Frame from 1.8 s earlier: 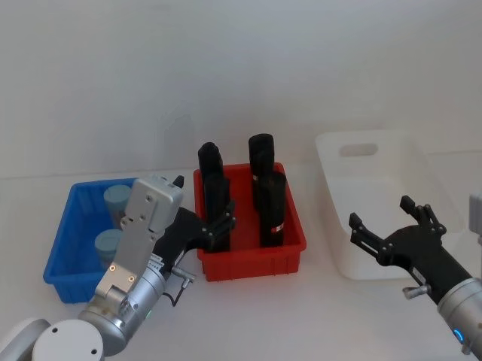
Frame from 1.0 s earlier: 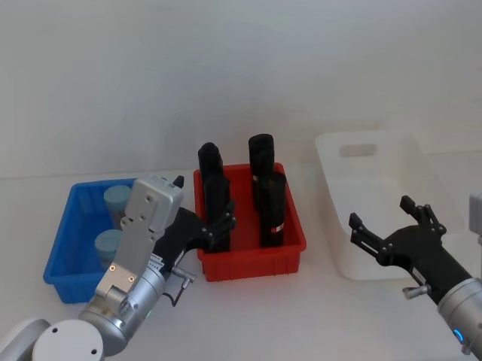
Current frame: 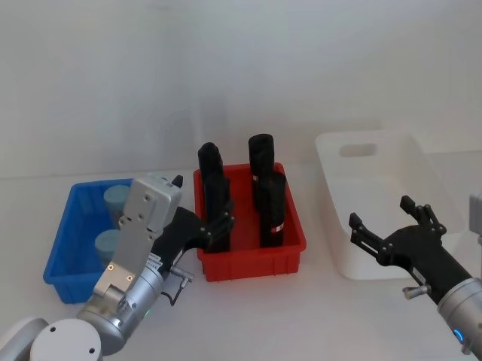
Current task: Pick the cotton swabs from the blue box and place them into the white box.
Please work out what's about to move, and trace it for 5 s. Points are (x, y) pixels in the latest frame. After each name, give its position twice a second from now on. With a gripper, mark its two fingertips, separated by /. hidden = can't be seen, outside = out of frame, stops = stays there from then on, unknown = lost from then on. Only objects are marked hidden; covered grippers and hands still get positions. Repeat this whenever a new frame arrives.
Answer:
cotton swab jar with blue lid: (114, 250) (114, 250) (114, 250) (114, 250) (114, 250) (114, 250) (115, 250) (116, 245) (124, 224) (149, 201) (184, 195)
robot's left gripper: (178, 182)/(227, 205) (150, 183)/(199, 202) (111, 198)/(158, 210) (91, 216)/(136, 224) (88, 226)/(132, 234) (90, 235)/(133, 241) (94, 240)/(131, 245) (98, 235)/(127, 240) (106, 206)/(135, 214) (131, 180)/(160, 191) (171, 168)/(197, 185)

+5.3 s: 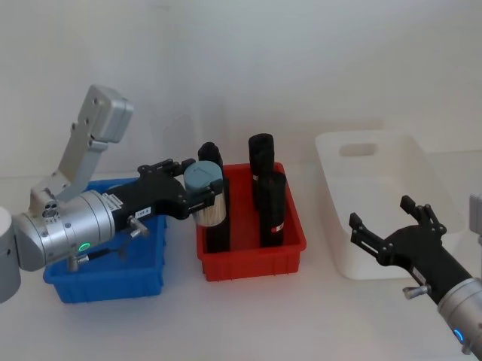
cotton swab jar with blue lid: (206, 193) (214, 194) (223, 195) (223, 195) (224, 195) (224, 196) (224, 195) (224, 194) (233, 189) (247, 182) (262, 174)
robot's left gripper: (192, 167)/(217, 186) (207, 167)/(231, 188) (212, 167)/(235, 188) (213, 168)/(236, 189) (213, 168)/(236, 189) (213, 168)/(236, 189) (213, 168)/(236, 189) (213, 168)/(236, 189) (211, 166)/(238, 191) (207, 163)/(241, 195) (207, 163)/(241, 195)
robot's right gripper: (353, 218)/(402, 201) (349, 220)/(397, 201) (317, 230)/(362, 202) (273, 234)/(313, 198) (248, 232)/(285, 195) (229, 235)/(263, 195) (215, 233)/(248, 192) (213, 219)/(237, 191) (212, 211)/(233, 187) (214, 209)/(236, 185) (240, 197)/(264, 176)

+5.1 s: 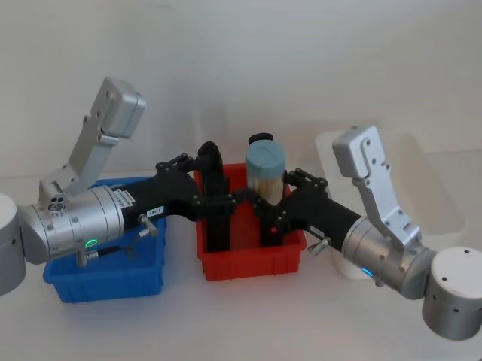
cotton swab jar with blue lid: (265, 173) (321, 166) (376, 159) (402, 162) (394, 203) (393, 235) (398, 245) stops
robot's left gripper: (207, 163)/(241, 195) (207, 163)/(241, 195) (207, 163)/(241, 194) (207, 163)/(241, 194) (207, 163)/(241, 194) (207, 163)/(241, 194) (207, 163)/(241, 194) (207, 163)/(241, 194) (206, 165)/(241, 196) (200, 170)/(240, 200) (193, 175)/(237, 202)
robot's right gripper: (250, 193)/(274, 173) (307, 174)/(335, 160) (364, 167)/(393, 158) (385, 176)/(413, 169) (380, 185)/(408, 178) (371, 188)/(413, 177) (375, 174)/(419, 162) (382, 158)/(429, 146) (382, 161)/(428, 149) (372, 182)/(419, 168) (360, 205)/(408, 189)

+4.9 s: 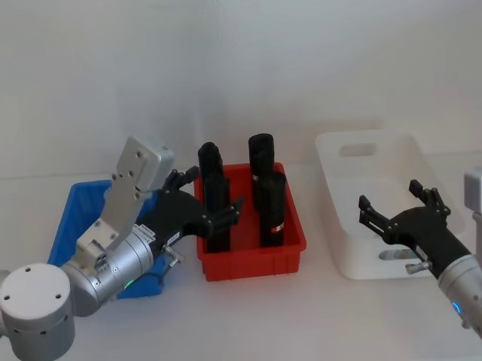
black roll with red label: (272, 209) (272, 209) (272, 209) (272, 209) (272, 209) (272, 209) (272, 209) (271, 209) (268, 209) (278, 195) (297, 173)
robot's left gripper: (194, 174)/(237, 202) (186, 179)/(233, 204) (181, 183)/(230, 206) stops
robot's right gripper: (362, 200)/(410, 185) (353, 218)/(402, 200) (353, 218)/(402, 201) (353, 218)/(402, 201) (344, 217)/(392, 198) (312, 214)/(353, 191) (279, 211)/(315, 185) (259, 207)/(292, 181) (253, 204)/(275, 186) (254, 195)/(270, 183) (264, 166)/(281, 154)

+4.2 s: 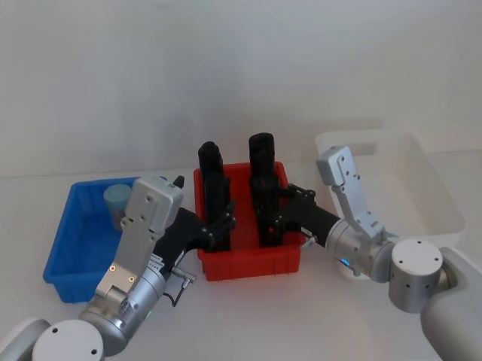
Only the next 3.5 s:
black roll with red label: (267, 209) (286, 186) (304, 163) (325, 145) (350, 153) (352, 186) (350, 200) (343, 202)
robot's right gripper: (254, 201)/(271, 187) (256, 185)/(272, 173) (276, 150)/(294, 139) (317, 128)/(337, 118) (340, 133)/(361, 124) (338, 149)/(367, 137) (331, 158)/(374, 139) (331, 159)/(374, 140)

